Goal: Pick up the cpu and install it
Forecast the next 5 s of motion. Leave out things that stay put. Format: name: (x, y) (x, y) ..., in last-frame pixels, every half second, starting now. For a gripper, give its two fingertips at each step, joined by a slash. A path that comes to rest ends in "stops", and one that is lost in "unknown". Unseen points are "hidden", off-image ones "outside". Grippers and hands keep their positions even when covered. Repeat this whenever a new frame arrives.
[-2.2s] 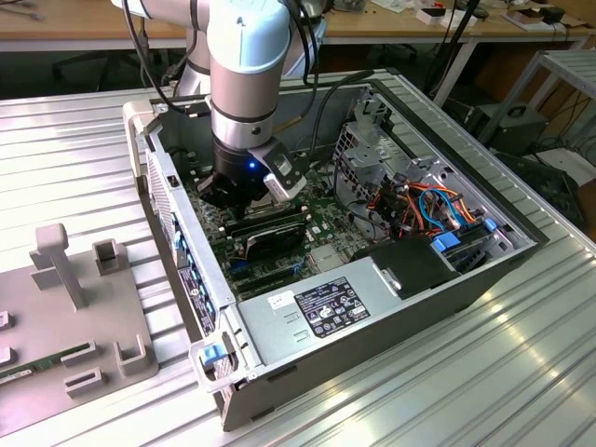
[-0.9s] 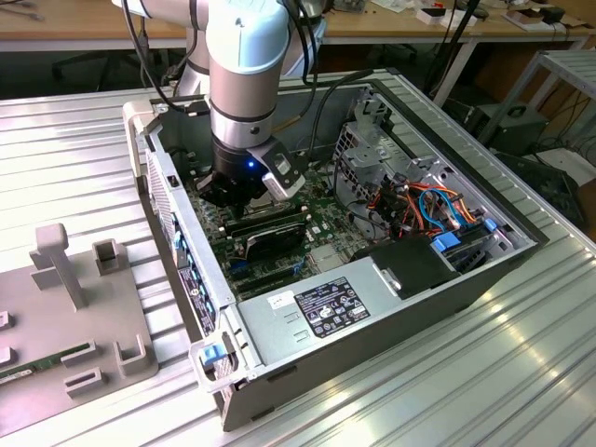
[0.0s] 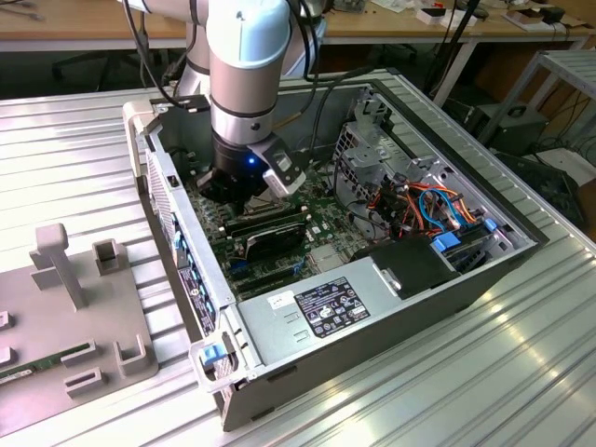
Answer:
metal CPU socket lever: (260, 210) (263, 203) (266, 198) stops
gripper: (238, 210)/(238, 210) (239, 206)/(238, 206) (239, 201)/(239, 201) (240, 196)/(240, 196) (240, 194)/(240, 194) (244, 193)/(244, 193) (248, 192)/(248, 192) (253, 190)/(253, 190) (258, 188)/(258, 188) stops

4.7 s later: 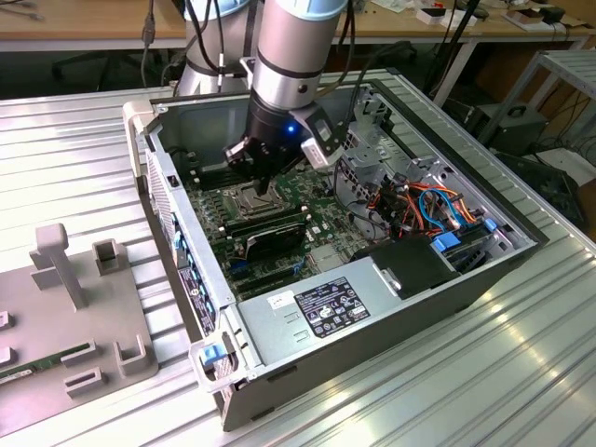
metal CPU socket lever: (269, 196) (269, 196) (268, 197) (267, 198) (265, 202) (263, 206) (261, 208) stops
gripper: (261, 190)/(260, 190) (261, 192)/(261, 192) (262, 193)/(261, 193) (260, 197)/(259, 197) (256, 202)/(256, 202) (252, 208)/(251, 208) (249, 211)/(248, 211) (248, 212)/(247, 212) (246, 214)/(245, 214) stops

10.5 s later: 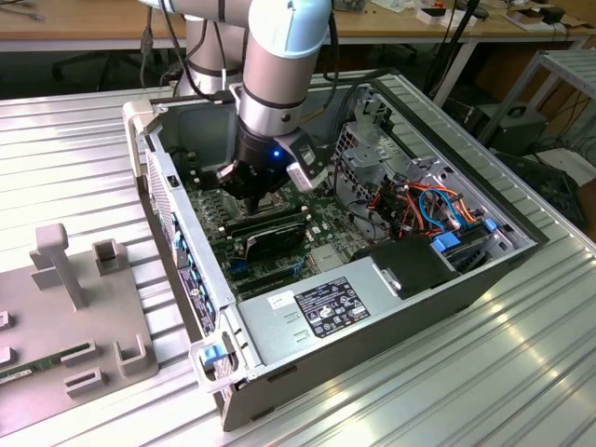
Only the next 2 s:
gripper: (251, 207)/(251, 207) (262, 202)/(262, 202) (259, 197)/(259, 197) (258, 192)/(258, 192) (259, 187)/(258, 187)

